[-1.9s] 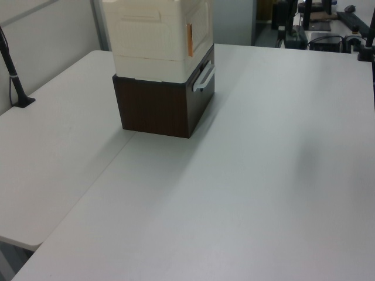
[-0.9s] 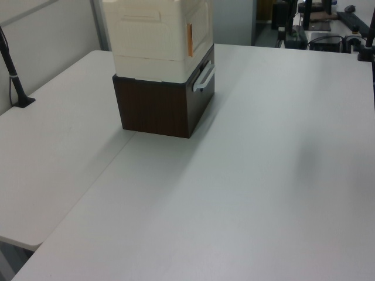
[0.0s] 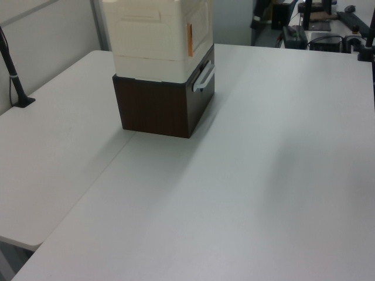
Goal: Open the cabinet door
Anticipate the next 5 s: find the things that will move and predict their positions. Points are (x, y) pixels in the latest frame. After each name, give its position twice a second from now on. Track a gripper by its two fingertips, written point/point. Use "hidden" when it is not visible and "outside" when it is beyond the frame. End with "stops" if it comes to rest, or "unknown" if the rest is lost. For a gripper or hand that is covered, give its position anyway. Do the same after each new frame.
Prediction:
gripper: (259, 19)/(253, 28) (229, 17)/(225, 23) (209, 23)/(205, 26) (202, 23)/(199, 26) (195, 29)/(191, 32) (192, 32)/(189, 34) (191, 32)/(190, 34) (191, 32)/(190, 34) (193, 33)/(192, 34) (196, 33)/(195, 35) (200, 33)/(198, 35)

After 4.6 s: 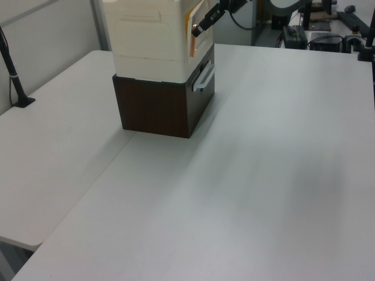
cream cabinet door with orange handle: (200, 29) (202, 29) (209, 26) (217, 24) (233, 19) (245, 13) stops
gripper: (197, 33)/(195, 35) (200, 33)/(199, 34) (205, 32)/(204, 34) (234, 25)/(232, 29) (269, 13)/(268, 20) (291, 3)/(288, 10) outside/(306, 2) (308, 1)/(303, 5) (295, 14)/(288, 18) (287, 33)/(280, 39) (286, 36)/(278, 43)

